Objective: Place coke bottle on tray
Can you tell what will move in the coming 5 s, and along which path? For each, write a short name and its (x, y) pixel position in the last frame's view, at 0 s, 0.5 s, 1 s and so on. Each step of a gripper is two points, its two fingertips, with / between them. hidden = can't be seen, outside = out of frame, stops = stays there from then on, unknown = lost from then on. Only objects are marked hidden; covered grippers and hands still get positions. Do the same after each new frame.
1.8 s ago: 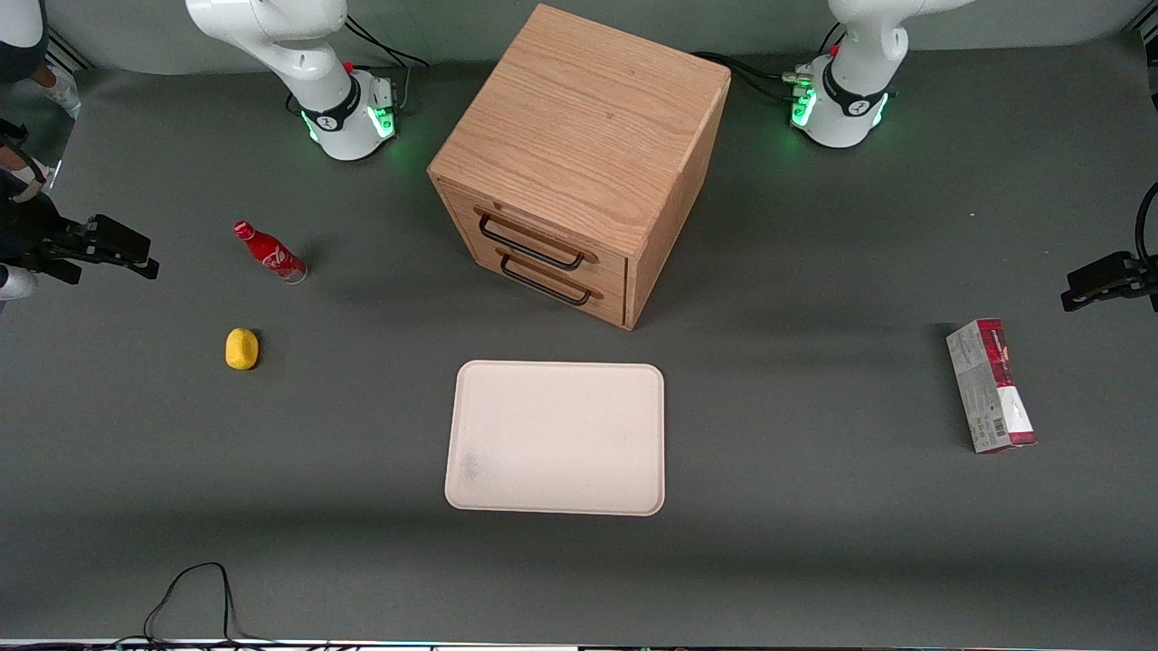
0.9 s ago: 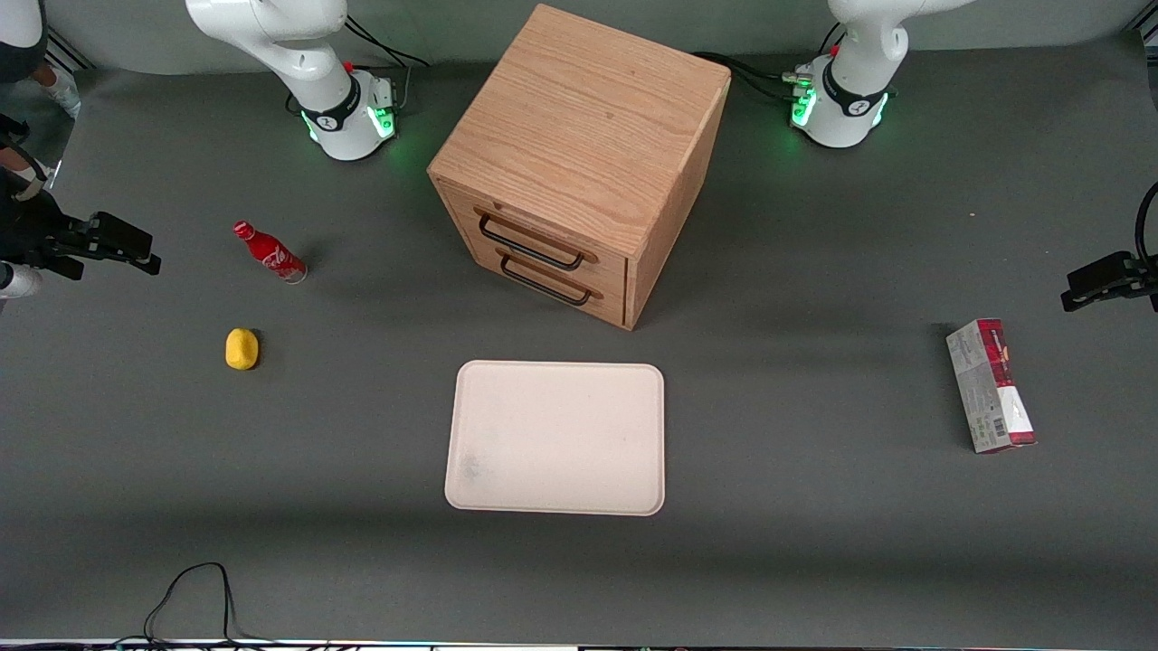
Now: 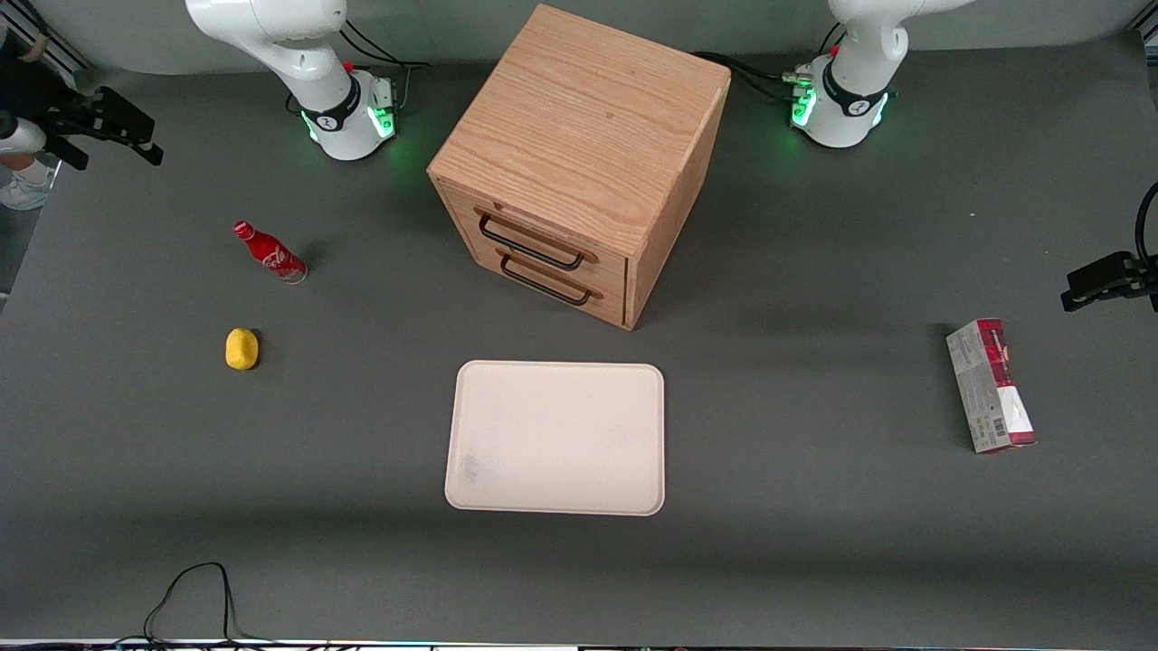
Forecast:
gripper: (89, 165)/(158, 161) (129, 136)/(193, 131) (99, 150)/(160, 142) (110, 164)/(168, 154) (158, 212)/(212, 203) (197, 231)/(247, 222) (221, 233)/(269, 224) (225, 239)/(272, 230) (228, 241)/(274, 233) (225, 238)/(271, 230) (240, 235)/(260, 231)

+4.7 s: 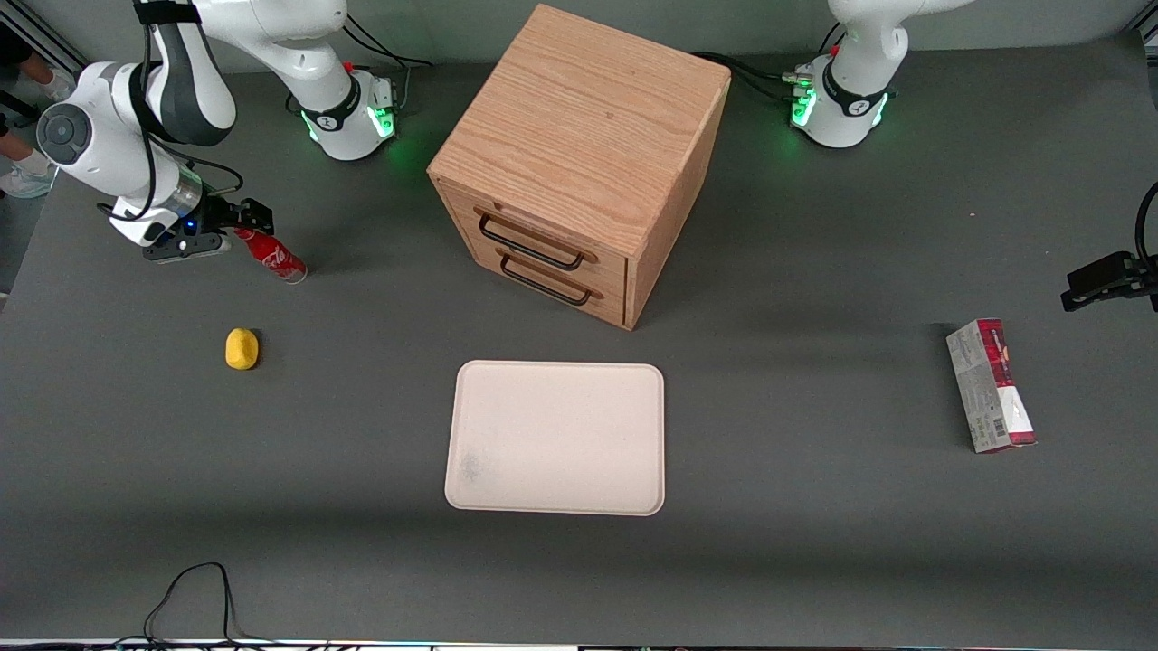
red coke bottle: (273, 255) (250, 250) (227, 245) (158, 214) (97, 198) (178, 285) (339, 343) (417, 374) (455, 424) (467, 441) (471, 449)
gripper: (227, 238)/(270, 230) (241, 235)/(256, 232) (205, 226)/(222, 223) (113, 179)/(135, 176) (31, 148)/(58, 144) (117, 249)/(142, 242) (305, 316)/(329, 308) (381, 345)/(404, 337) (427, 406)/(447, 399) (442, 428)/(461, 421) (443, 439)/(461, 433)

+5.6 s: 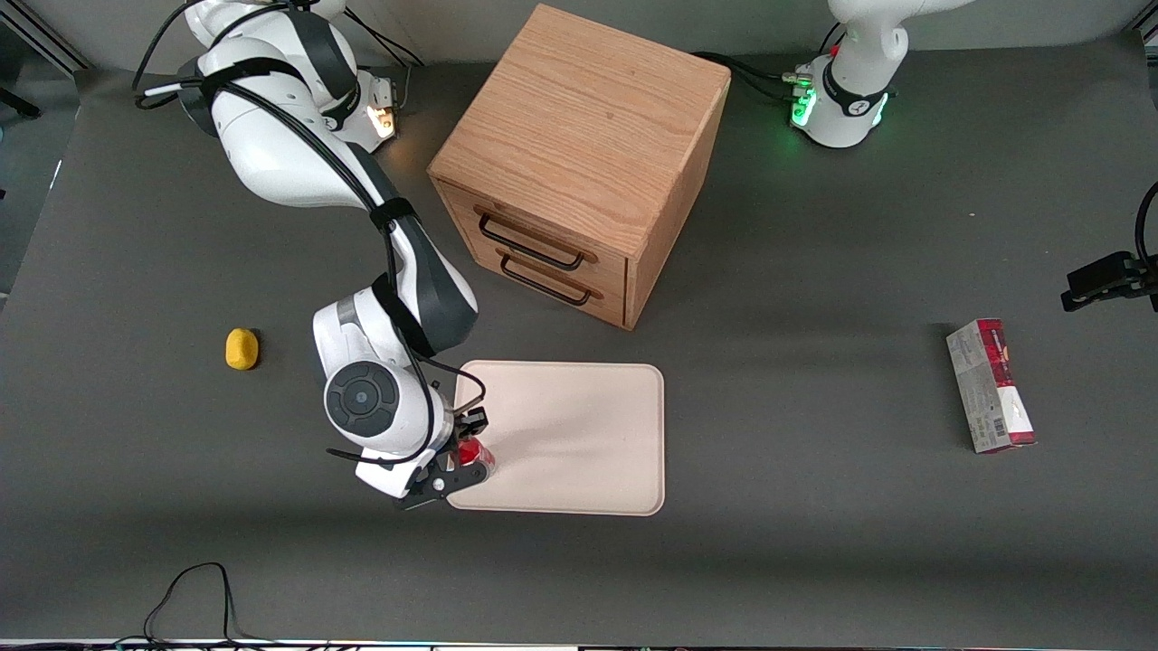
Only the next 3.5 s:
gripper: (447, 441)/(465, 435) (433, 447)/(478, 431) (415, 443)/(472, 423) (311, 354)/(382, 336) (186, 284)/(261, 276) (86, 269)/(159, 266) stops

